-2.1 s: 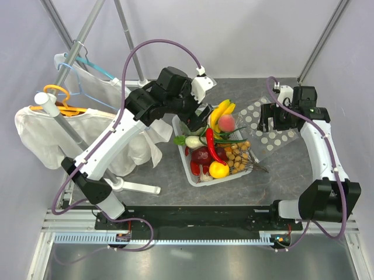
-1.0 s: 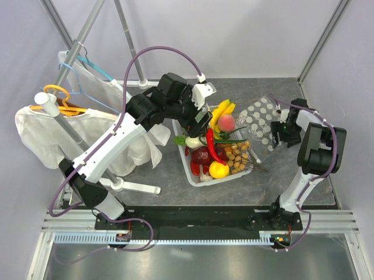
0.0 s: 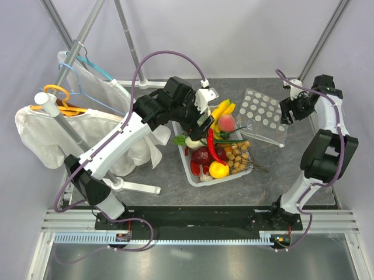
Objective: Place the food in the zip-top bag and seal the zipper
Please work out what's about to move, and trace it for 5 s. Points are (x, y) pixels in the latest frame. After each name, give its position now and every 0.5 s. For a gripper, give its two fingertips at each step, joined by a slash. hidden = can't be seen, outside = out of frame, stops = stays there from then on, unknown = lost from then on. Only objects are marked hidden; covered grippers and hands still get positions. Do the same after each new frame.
clear polka-dot zip-top bag: (262, 117) (263, 117) (264, 117) (264, 117) (277, 104) (290, 86) (272, 90) (256, 101) (255, 102) (254, 104) (255, 105)
left gripper: (195, 139)/(212, 120) (188, 147)/(205, 130) (187, 153)/(203, 136) (187, 153)/(203, 136) (196, 143)/(211, 127) (222, 113)/(237, 106) (245, 103)/(259, 97) (254, 101)/(261, 98) (251, 96)/(254, 95) (252, 98)/(254, 96) (251, 100)/(253, 98)
right gripper: (282, 123)/(291, 124) (258, 138)/(267, 138) (258, 138)/(266, 138) (261, 138)/(264, 138) (280, 115)/(282, 116) (288, 88)/(289, 90) (275, 95)/(276, 97) (260, 105)/(261, 107) (257, 108)/(258, 110) (249, 107)/(255, 113) (259, 103)/(261, 106)

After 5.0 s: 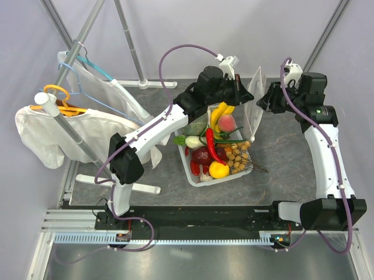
clear polka-dot zip-top bag: (254, 105) (261, 108) (272, 116) (266, 121) (262, 124) (261, 125) (261, 125) (262, 124) (259, 127) (256, 131) (256, 130)
red chili pepper: (213, 148) (213, 148) (213, 148) (213, 148) (213, 148) (213, 148) (213, 148) (213, 147) (231, 145) (255, 141) (265, 138)
left gripper: (252, 99)/(254, 97) (240, 104)/(242, 102) (232, 117)/(243, 115) (212, 137)/(224, 133) (205, 150)/(218, 142) (207, 155)/(219, 148) (211, 157)/(220, 151) (213, 156)/(220, 152) (232, 157)/(237, 153) (257, 156)/(260, 152) (265, 150)/(269, 145)
right gripper: (257, 103)/(259, 107) (278, 100)/(280, 103) (279, 113)/(280, 116) (273, 119)/(275, 121) (270, 122)/(271, 124) (268, 123)/(269, 124) (267, 123)/(268, 124) (266, 122)/(267, 123) (261, 123)/(262, 125) (260, 126)/(261, 128) (264, 125)/(265, 127)

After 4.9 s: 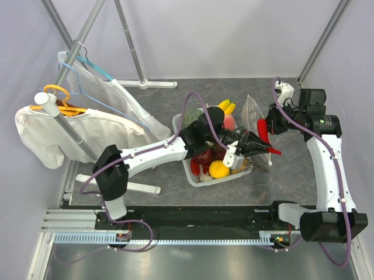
clear polka-dot zip-top bag: (256, 131) (257, 130) (258, 129) (258, 127) (259, 126) (260, 125) stops
red chili pepper: (265, 138) (264, 138) (262, 139) (261, 140) (260, 141) (258, 142) stops
left gripper: (268, 152)/(272, 146) (259, 146)/(263, 141) (249, 140)/(254, 136) (239, 134)/(244, 130) (230, 128)/(235, 125) (220, 122)/(226, 119) (210, 116)/(217, 114) (205, 113)/(212, 111) stops
right gripper: (264, 125)/(265, 127) (265, 124)/(266, 126) (266, 123)/(267, 125) (267, 122)/(268, 124) (268, 121)/(269, 123) stops

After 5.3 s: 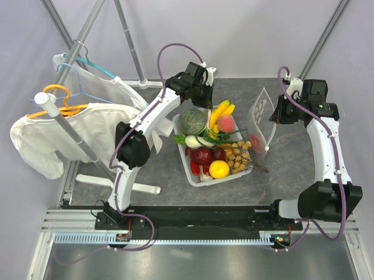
clear polka-dot zip-top bag: (261, 124) (261, 124) (261, 124) (261, 124) (261, 124) (261, 124) (261, 124) (260, 122) (256, 121) (254, 121) (253, 120)
green onion: (217, 134) (217, 134) (217, 134) (217, 134) (217, 131) (217, 127) (221, 117) (235, 92) (251, 80) (262, 88) (263, 103)
left gripper: (208, 109)/(212, 108) (206, 120)/(214, 116) (201, 135)/(208, 126) (200, 138)/(207, 131) (202, 135)/(206, 130) (204, 132)/(207, 128) (211, 122)/(213, 119) (216, 101)/(218, 97) (234, 98)/(234, 94) (248, 107)/(248, 103) (251, 117)/(249, 114)
right gripper: (269, 119)/(271, 121) (269, 119)/(270, 121) (268, 119)/(269, 121) (268, 119)/(269, 121) (268, 119)/(269, 121) (268, 119)/(269, 121) (268, 118)/(269, 120) (263, 115)/(265, 117) (259, 114)/(260, 115) stops

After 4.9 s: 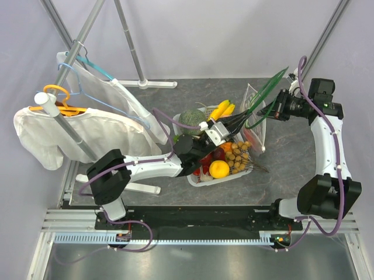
clear polka-dot zip-top bag: (253, 120) (252, 121) (251, 120) (253, 118) (255, 116) (259, 116) (261, 117) stops
red chili pepper: (251, 139) (252, 140) (251, 140) (253, 135) (253, 130) (256, 129) (258, 130) stops
green onion: (262, 100) (267, 112) (266, 113) (261, 118) (258, 120) (261, 120) stops
left gripper: (250, 115)/(248, 111) (257, 125)/(255, 122) (260, 122)/(258, 119) (251, 113)/(239, 98) (241, 100)/(223, 78) (215, 125)/(213, 100) (185, 147)/(196, 122) (180, 149)/(188, 128) (188, 149)/(196, 134) (192, 148)/(197, 135) (191, 147)/(196, 134)
right gripper: (257, 113)/(258, 114) (256, 113)/(257, 114) (256, 113)/(257, 114) (259, 110)/(260, 112) (264, 107)/(265, 109) (267, 108)/(268, 110) (269, 110)/(270, 112) stops

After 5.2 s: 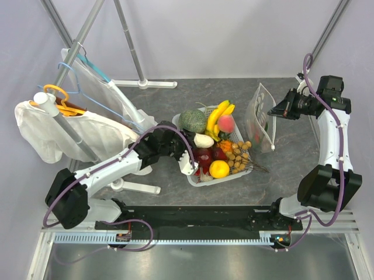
green onion: (262, 123) (260, 124) (258, 124) (257, 123) stops
white radish with green leaves: (195, 140) (213, 131) (239, 126) (246, 132) (246, 124) (251, 120) (254, 130) stops
left gripper: (191, 146)/(195, 134) (207, 138)/(211, 124) (233, 133)/(237, 117) (246, 138)/(247, 121) (250, 128)/(247, 114) (244, 115)/(246, 105) (225, 108)/(235, 104) (217, 110)/(227, 106) (220, 113)/(229, 110) (219, 108)/(227, 104) (219, 103)/(227, 99)
right gripper: (267, 113)/(268, 114) (264, 114)/(266, 116) (261, 116)/(262, 118) (260, 114)/(261, 116) (259, 114)/(260, 115) (259, 114)/(260, 116) (260, 112)/(262, 113) stops

